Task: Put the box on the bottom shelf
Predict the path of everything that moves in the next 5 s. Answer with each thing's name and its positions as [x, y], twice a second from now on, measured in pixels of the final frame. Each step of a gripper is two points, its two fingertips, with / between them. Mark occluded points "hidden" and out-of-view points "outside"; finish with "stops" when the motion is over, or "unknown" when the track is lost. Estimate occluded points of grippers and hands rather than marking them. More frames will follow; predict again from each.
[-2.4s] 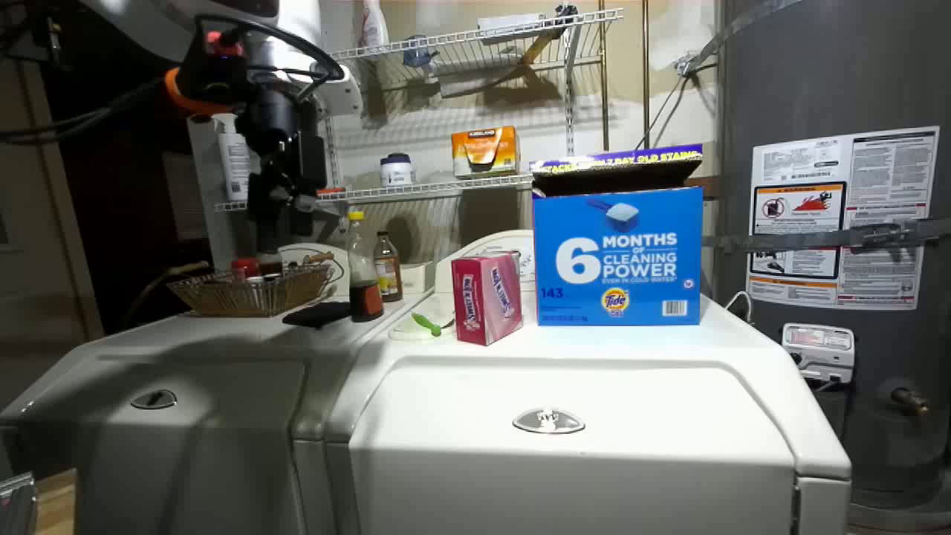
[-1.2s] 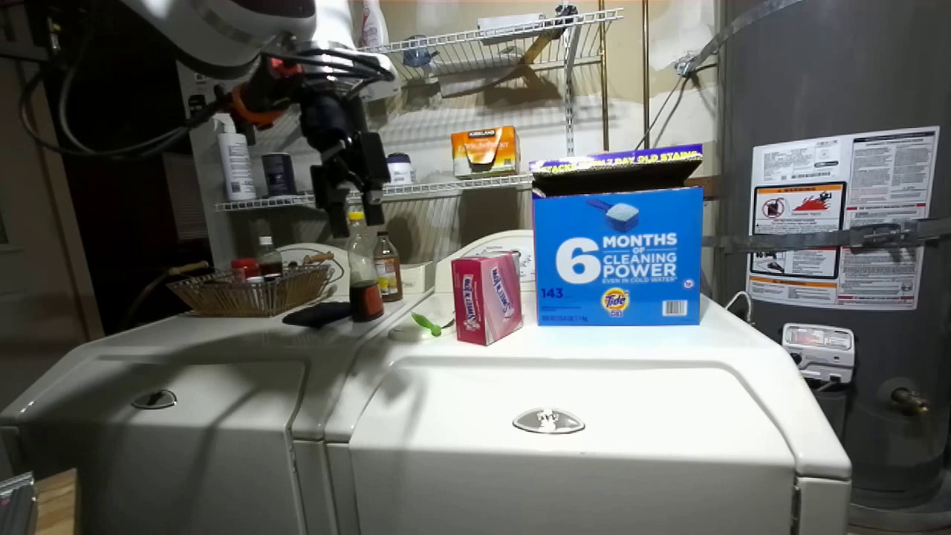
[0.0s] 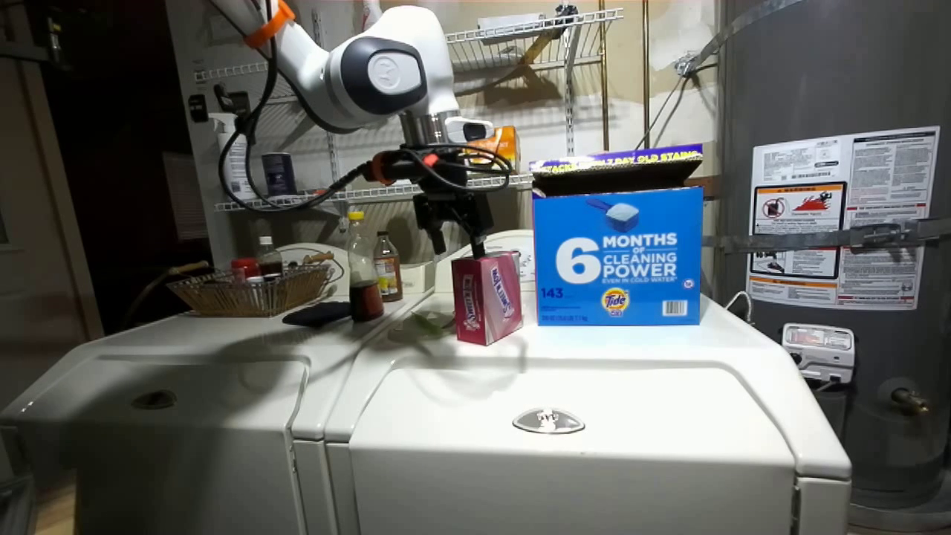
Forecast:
gripper: [478, 257]/[442, 254] [481, 260]/[445, 256] [481, 263]/[444, 260] [483, 277]/[449, 273] [483, 281]/[455, 277] stops

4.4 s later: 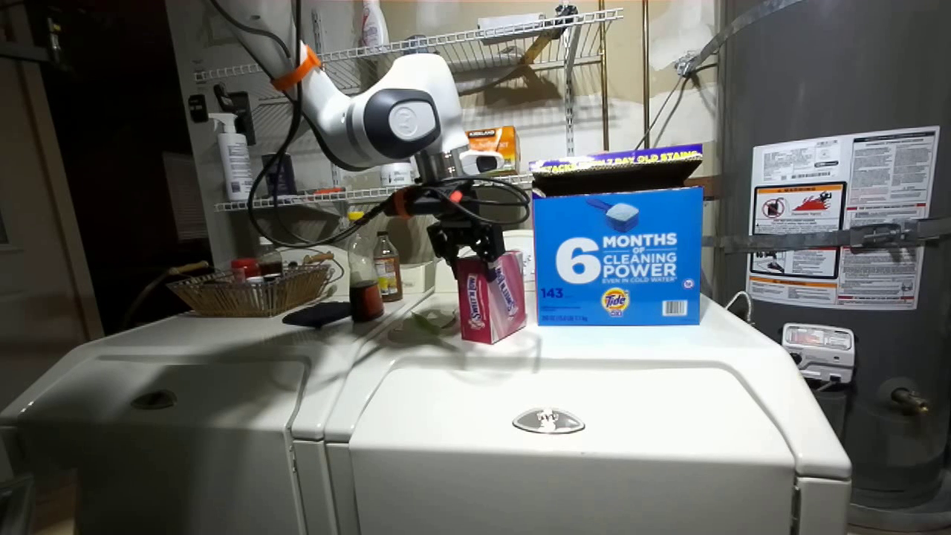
pink cardboard box: [490, 297] [486, 295] [480, 290] [460, 273] [441, 258] [423, 244] [409, 234] [406, 229] [405, 222] [403, 207] [365, 171]
gripper: [491, 281]/[461, 279] [489, 280]/[460, 279] [484, 269]/[456, 269] [473, 240]/[445, 243] [447, 213]/[420, 219] [430, 203]/[405, 209] [422, 196]/[398, 202] [419, 192]/[394, 198] [416, 188]/[391, 194] [408, 172]/[383, 180] [369, 133]/[346, 143]

